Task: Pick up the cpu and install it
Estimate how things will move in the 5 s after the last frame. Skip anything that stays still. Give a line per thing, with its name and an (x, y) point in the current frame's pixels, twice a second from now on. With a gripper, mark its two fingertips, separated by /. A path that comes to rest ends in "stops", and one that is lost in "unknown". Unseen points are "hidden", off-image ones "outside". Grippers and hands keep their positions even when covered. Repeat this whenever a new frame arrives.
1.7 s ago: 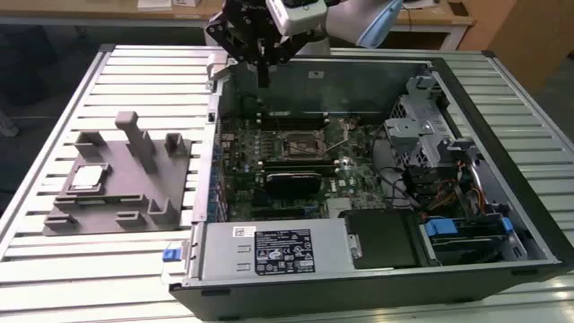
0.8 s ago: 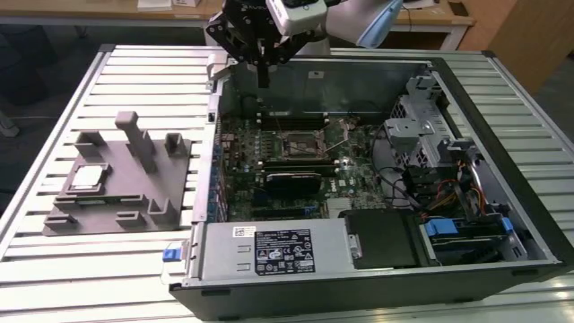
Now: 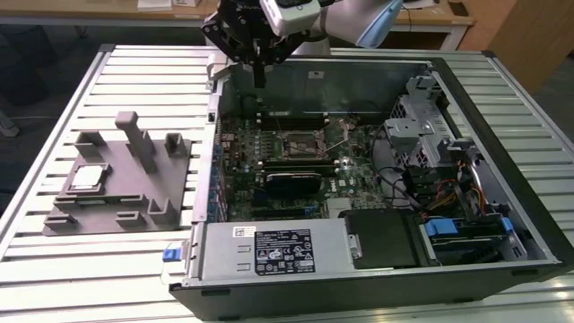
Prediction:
gripper: (263, 93)/(263, 93) (258, 93)/(258, 93) (253, 93)/(253, 93) (248, 93)/(248, 93) (243, 93)/(243, 93) (239, 93)/(238, 93) (233, 93)/(232, 93) (227, 93)/(226, 93) (221, 93)/(220, 93) (215, 94)/(214, 94) (208, 95)/(207, 95)

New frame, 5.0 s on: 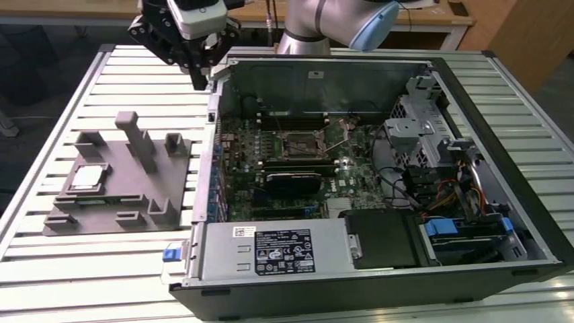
gripper: (208, 95)/(207, 95) (200, 97)/(200, 97) (191, 99)/(191, 99) (182, 100)/(182, 100) (173, 101)/(173, 101) (165, 103)/(165, 103) (158, 104)/(158, 104) (151, 106)/(151, 106) (145, 107)/(144, 107) (139, 108)/(139, 108) (135, 110)/(134, 110)

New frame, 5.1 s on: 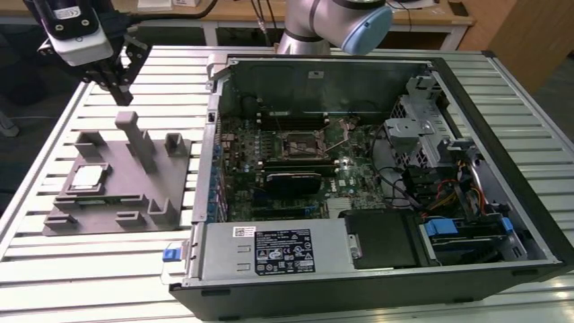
gripper: (134, 111)/(134, 111) (133, 113)/(132, 113) (131, 116)/(130, 116) (127, 118)/(126, 117) (121, 119)/(120, 119) (115, 121)/(115, 121) (110, 123)/(109, 123) (107, 126)/(106, 126) (104, 129)/(103, 129) (101, 131)/(101, 131) (99, 134)/(98, 134)

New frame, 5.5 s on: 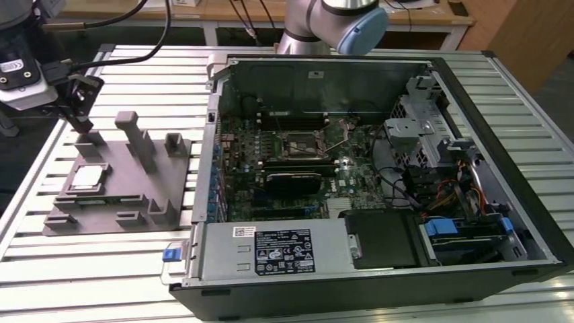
gripper: (96, 136)/(96, 136) (95, 136)/(95, 136) (95, 136)/(95, 136) (95, 136)/(95, 136) (93, 137)/(92, 137) (89, 138)/(89, 138) (86, 140)/(85, 140) (85, 142)/(84, 142) (85, 145)/(84, 145) (86, 149)/(85, 149) (86, 152)/(86, 152)

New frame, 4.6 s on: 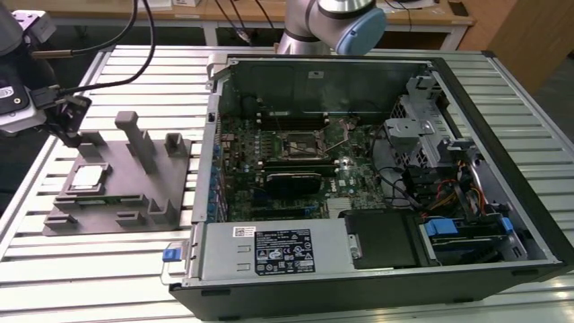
gripper: (86, 149)/(85, 149) (86, 152)/(86, 152) (87, 155)/(87, 155) (89, 158)/(89, 158) (90, 160)/(89, 160) (90, 163)/(90, 163) (90, 166)/(90, 166) (91, 169)/(91, 169) (93, 171)/(92, 171) (94, 174)/(94, 174) (96, 175)/(95, 175)

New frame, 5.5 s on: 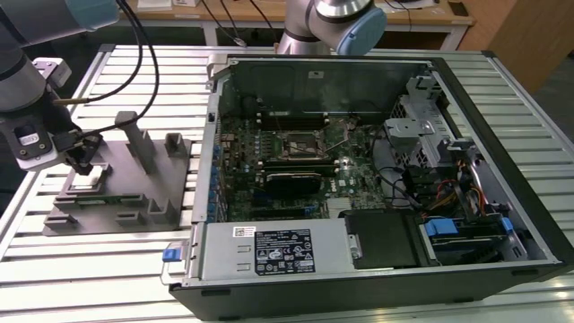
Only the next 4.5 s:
gripper: (96, 176)/(95, 176) (97, 176)/(96, 176) (97, 177)/(96, 177) (95, 177)/(95, 177) (96, 178)/(96, 178) (96, 178)/(96, 178) (98, 178)/(94, 178) (104, 178)/(87, 178) (108, 178)/(82, 177) (109, 177)/(82, 178)

